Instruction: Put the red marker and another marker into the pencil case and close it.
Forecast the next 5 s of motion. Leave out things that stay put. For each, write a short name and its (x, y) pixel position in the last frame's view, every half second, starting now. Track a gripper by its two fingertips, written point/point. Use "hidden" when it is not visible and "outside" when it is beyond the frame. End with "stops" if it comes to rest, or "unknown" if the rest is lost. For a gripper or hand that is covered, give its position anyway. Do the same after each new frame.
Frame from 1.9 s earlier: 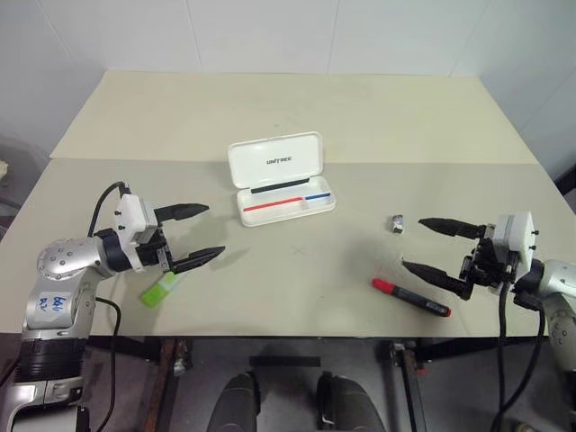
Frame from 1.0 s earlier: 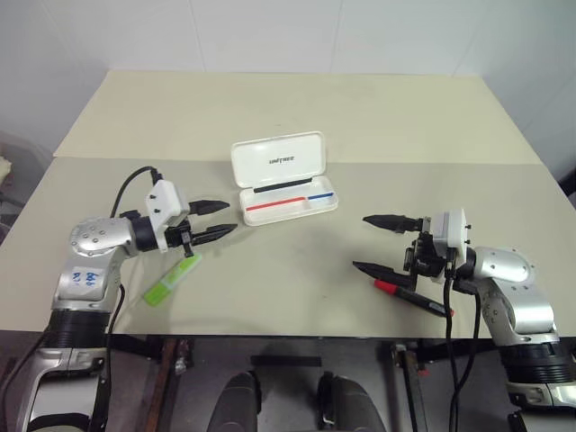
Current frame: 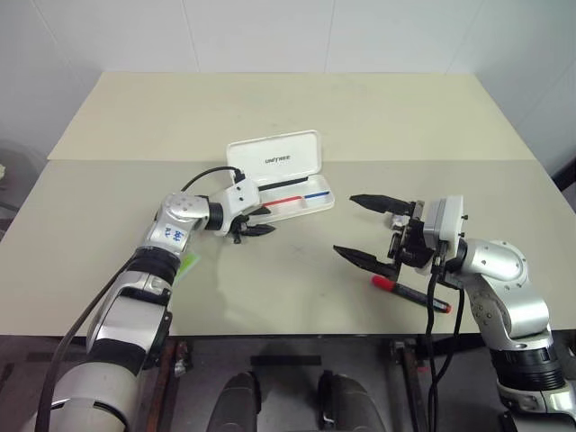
white pencil case: (280, 177) (282, 177) (296, 195) (294, 217) (302, 214) (300, 214) (297, 214) (298, 214) (294, 214) (291, 214) (288, 214)
red and black marker: (411, 294) (413, 295) (414, 295) (414, 294) (416, 295) (413, 293) (411, 291) (411, 291) (385, 272) (320, 237) (296, 228)
green highlighter: (171, 279) (172, 279) hidden hidden hidden hidden (171, 282) (172, 280) (168, 282) (164, 284) (161, 286)
left gripper: (272, 212)/(275, 229) (278, 212)/(282, 222) (287, 233)/(291, 240) (284, 255)/(287, 266) (297, 250)/(298, 273) (285, 241)/(287, 273) (272, 231)/(277, 273) (248, 232)/(252, 275) (236, 231)/(239, 274) (221, 230)/(229, 270) (211, 232)/(223, 270)
right gripper: (349, 198)/(333, 246) (350, 191)/(334, 241) (351, 190)/(335, 240) (349, 193)/(334, 244) (348, 196)/(333, 246) (376, 229)/(362, 273) (403, 262)/(391, 300) (405, 282)/(401, 299) (379, 264)/(377, 276) (316, 228)/(314, 242) (288, 217)/(289, 243)

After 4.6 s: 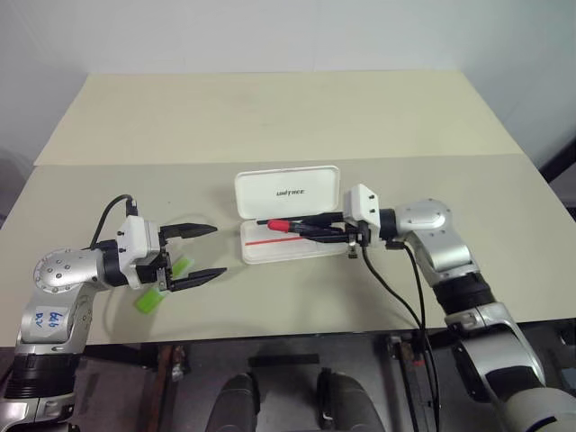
red and black marker: (305, 229) (293, 228) (281, 226) (277, 225) (278, 225) (278, 225) (278, 225) (280, 225) (284, 225) stops
green highlighter: (164, 284) (160, 287) (157, 289) (157, 290) (160, 289) (162, 289) (187, 273) (237, 248) (276, 244) (285, 247) (284, 248)
left gripper: (218, 229)/(227, 269) (210, 232)/(222, 271) (201, 235)/(216, 272) (176, 245)/(198, 275) (165, 267)/(189, 288) (163, 275)/(180, 287) (192, 260)/(202, 273) (244, 237)/(251, 254) (282, 236)/(285, 252) (292, 230)/(295, 264) (287, 226)/(292, 267)
right gripper: (301, 220)/(300, 235) (284, 216)/(286, 245) (267, 211)/(272, 254) (280, 215)/(287, 266) (301, 217)/(310, 268) (311, 214)/(319, 267) (319, 215)/(322, 266) (337, 220)/(334, 269) (366, 222)/(354, 270) (368, 216)/(352, 263) (403, 201)/(370, 224)

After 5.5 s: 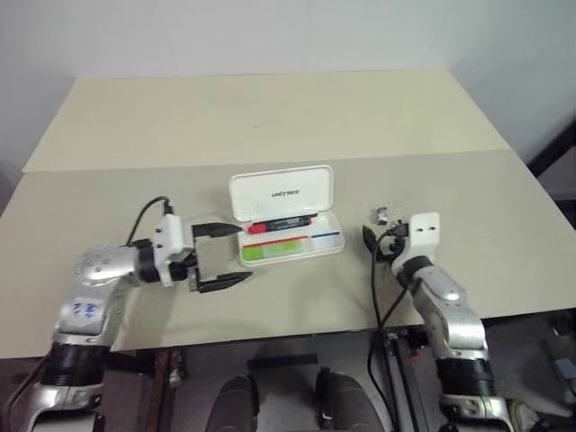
small black and white eraser: (382, 216) (375, 214) (362, 207) (341, 218) (320, 240) (320, 239) (318, 239) (318, 239) (319, 239) (322, 239) (327, 239)
left gripper: (243, 229)/(253, 273) (221, 222)/(237, 266) (225, 219)/(241, 263) (229, 220)/(243, 264) (231, 228)/(245, 272) (232, 231)/(244, 275) (230, 229)/(243, 273) (229, 227)/(243, 271) (242, 231)/(251, 259) (276, 234)/(277, 238) (307, 231)/(308, 235)
right gripper: (404, 220)/(363, 225) (385, 204)/(365, 206) (364, 198)/(351, 203) (335, 210)/(330, 219) (309, 236)/(310, 246) (310, 232)/(311, 246) (306, 219)/(307, 251) (304, 213)/(305, 254) (323, 204)/(321, 249) (356, 202)/(350, 246) (364, 203)/(353, 248)

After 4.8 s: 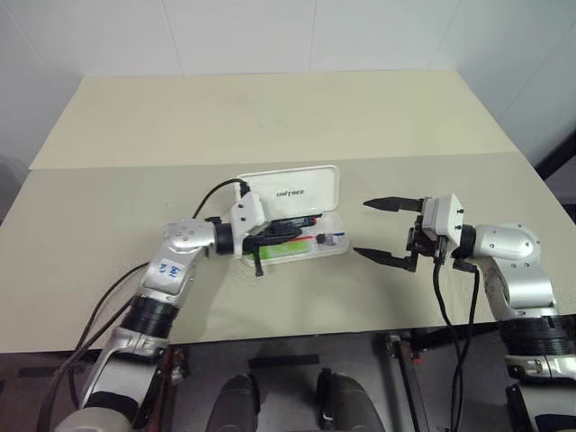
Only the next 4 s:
white pencil case: (292, 215) (293, 215) (293, 215) (293, 215) (292, 215) (293, 217) (297, 232) (301, 238) (300, 238)
left gripper: (301, 229)/(301, 233) (317, 233)/(318, 237) (324, 230)/(325, 234) (307, 220)/(308, 223) (218, 202)/(219, 205) (247, 182)/(248, 185) (270, 208)/(272, 210) (297, 229)/(298, 232) (300, 226)/(301, 230)
right gripper: (363, 203)/(353, 248) (367, 202)/(352, 247) (367, 201)/(350, 246) (362, 203)/(345, 247) (359, 205)/(343, 247) (355, 203)/(340, 246) (358, 201)/(342, 244) stops

